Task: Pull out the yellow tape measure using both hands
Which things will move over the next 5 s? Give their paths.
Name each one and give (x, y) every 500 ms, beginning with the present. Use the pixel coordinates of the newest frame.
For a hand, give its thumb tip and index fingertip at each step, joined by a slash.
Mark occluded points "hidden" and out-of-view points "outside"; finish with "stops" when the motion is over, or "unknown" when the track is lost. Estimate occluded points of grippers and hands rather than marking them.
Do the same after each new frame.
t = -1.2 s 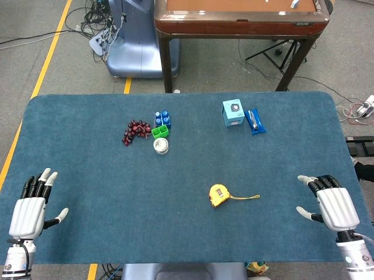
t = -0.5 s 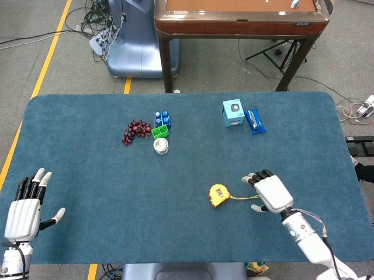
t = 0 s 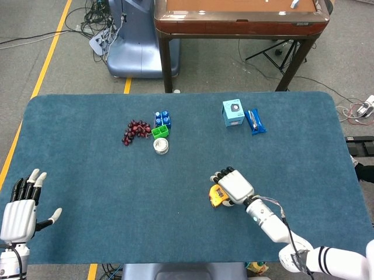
yellow tape measure: (219, 195) (219, 195) (220, 199) (220, 198) (221, 197) (206, 184) (185, 175) (170, 172) (162, 170) (157, 170) (155, 170)
left robot hand: (60, 209)/(45, 173) (63, 209)/(47, 173) (63, 210)/(48, 174) (63, 211)/(47, 175) (67, 209)/(52, 173) (96, 190)/(90, 152) (124, 179)/(120, 142) (135, 178)/(131, 142) (143, 180)/(138, 144) (150, 181)/(146, 146) (154, 180)/(150, 145)
right robot hand: (223, 202)/(211, 178) (221, 206)/(209, 183) (224, 210)/(212, 188) (221, 208)/(210, 187) (221, 206)/(212, 187) (206, 194)/(199, 172) (184, 186)/(180, 162) (168, 183)/(167, 159) (160, 181)/(161, 158) (156, 181)/(156, 157) (155, 183)/(153, 158)

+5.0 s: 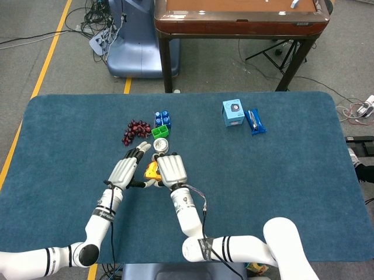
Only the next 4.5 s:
yellow tape measure: (155, 170) (156, 170) (156, 170) (157, 171) (158, 171) (160, 171) (161, 170) (167, 169) (182, 171) (193, 173)
left robot hand: (154, 180)/(150, 145) (152, 179)/(147, 145) (149, 178)/(144, 144) (145, 176)/(138, 142) (140, 173)/(133, 142) (134, 168)/(132, 152) (134, 168)/(133, 161) (130, 167)/(129, 164) (118, 166)/(116, 163) (108, 168)/(107, 165)
right robot hand: (155, 183)/(153, 158) (154, 182)/(154, 158) (154, 181)/(155, 158) (155, 182)/(156, 158) (156, 182)/(157, 159) (158, 181)/(159, 159) (159, 180)/(160, 158) (165, 179)/(166, 157) (180, 181)/(180, 158) (191, 183)/(191, 160)

